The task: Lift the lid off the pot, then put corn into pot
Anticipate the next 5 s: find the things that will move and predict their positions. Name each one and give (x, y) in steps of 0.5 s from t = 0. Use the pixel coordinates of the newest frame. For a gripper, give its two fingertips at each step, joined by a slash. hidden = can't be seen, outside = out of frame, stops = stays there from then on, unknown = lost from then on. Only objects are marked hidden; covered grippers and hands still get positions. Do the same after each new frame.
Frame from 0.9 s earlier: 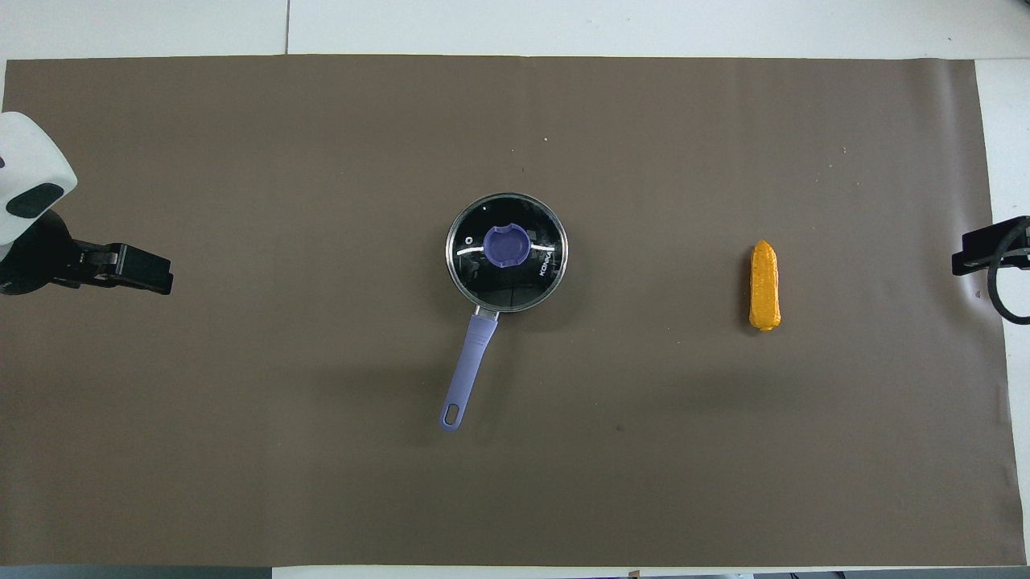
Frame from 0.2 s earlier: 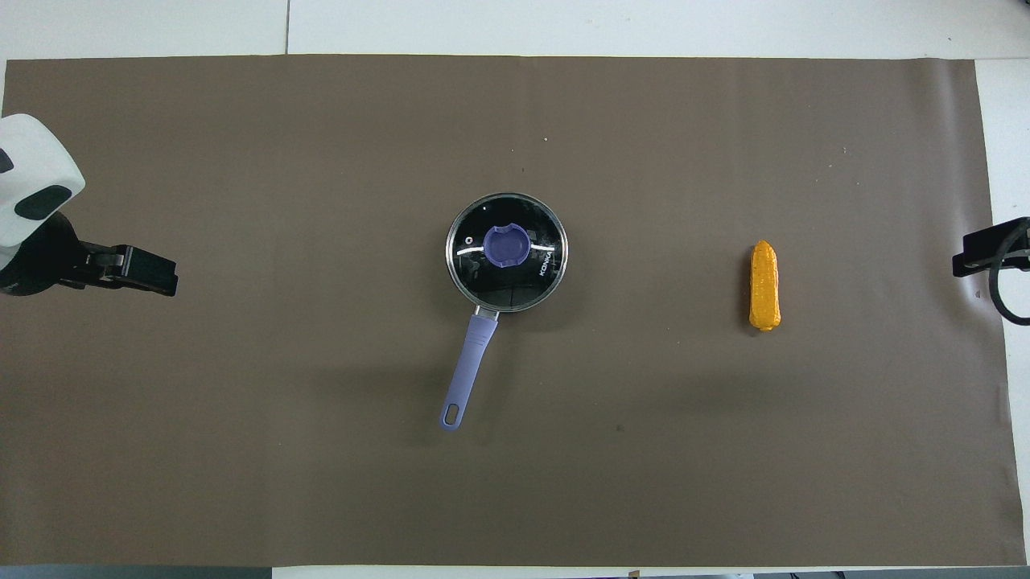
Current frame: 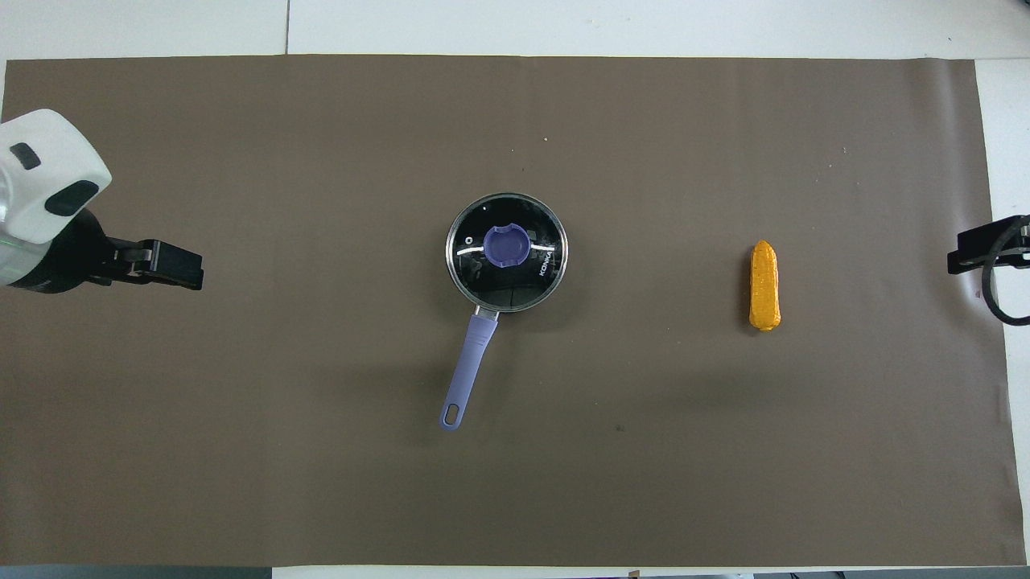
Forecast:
glass lid with purple knob: (507, 251) (507, 251) (507, 251) (507, 251) (507, 251) (507, 251) (507, 251) (507, 251) (505, 251) (457, 237) (285, 233)
yellow corn cob: (764, 286) (764, 286) (764, 286) (764, 286) (764, 286) (767, 275) (760, 247) (749, 237) (748, 236) (712, 223) hidden
robot's left gripper: (194, 277)/(109, 274) (397, 266)/(317, 267) (521, 239)/(452, 243) (539, 244)/(474, 249) (537, 241)/(473, 246) (539, 240)/(476, 246) (532, 240)/(478, 245) (528, 242)/(483, 247) (528, 241)/(484, 247) (478, 218)/(428, 229) (270, 195)/(219, 198)
robot's right gripper: outside/(956, 264) (911, 266)/(837, 261) (815, 278)/(754, 272) (793, 290)/(735, 285) (779, 293)/(741, 291) (776, 287)/(752, 286) (771, 256)/(746, 256) (761, 246)/(735, 246) (761, 246)/(735, 246) (728, 234)/(703, 233) (578, 246)/(552, 243)

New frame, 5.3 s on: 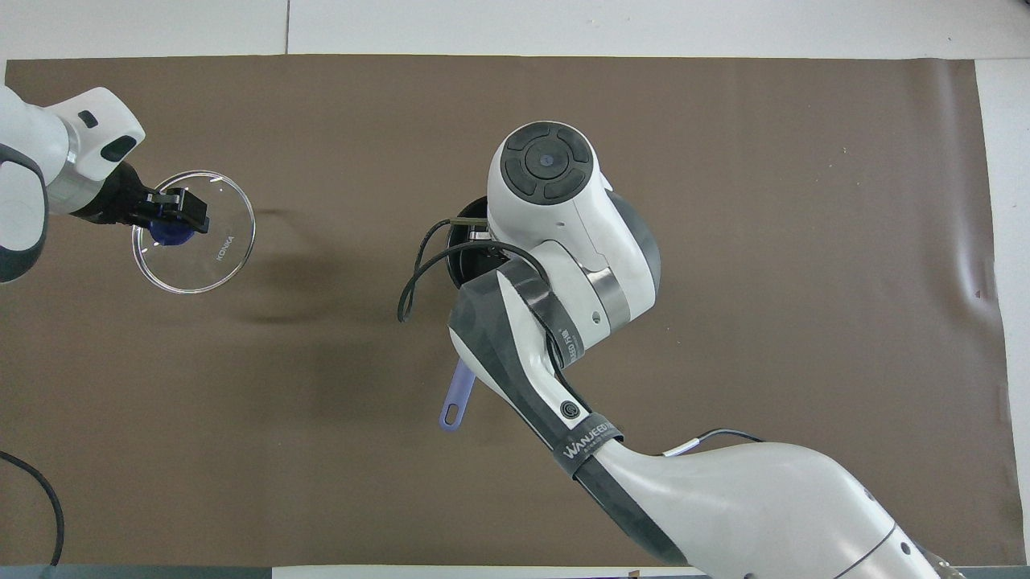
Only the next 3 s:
glass lid with purple knob: (193, 232) (200, 259) (211, 273) stops
robot's left gripper: (200, 223)/(155, 223) (209, 253)/(168, 252) (218, 268)/(178, 266) (222, 269)/(173, 266) (199, 241)/(136, 236) (163, 242)/(85, 238) (166, 280)/(84, 277)
robot's right gripper: (534, 259)/(509, 256) (516, 259)/(492, 257) (533, 264)/(492, 261) (689, 217)/(617, 207) (968, 236)/(876, 231) (1013, 264)/(920, 259) outside/(939, 272)

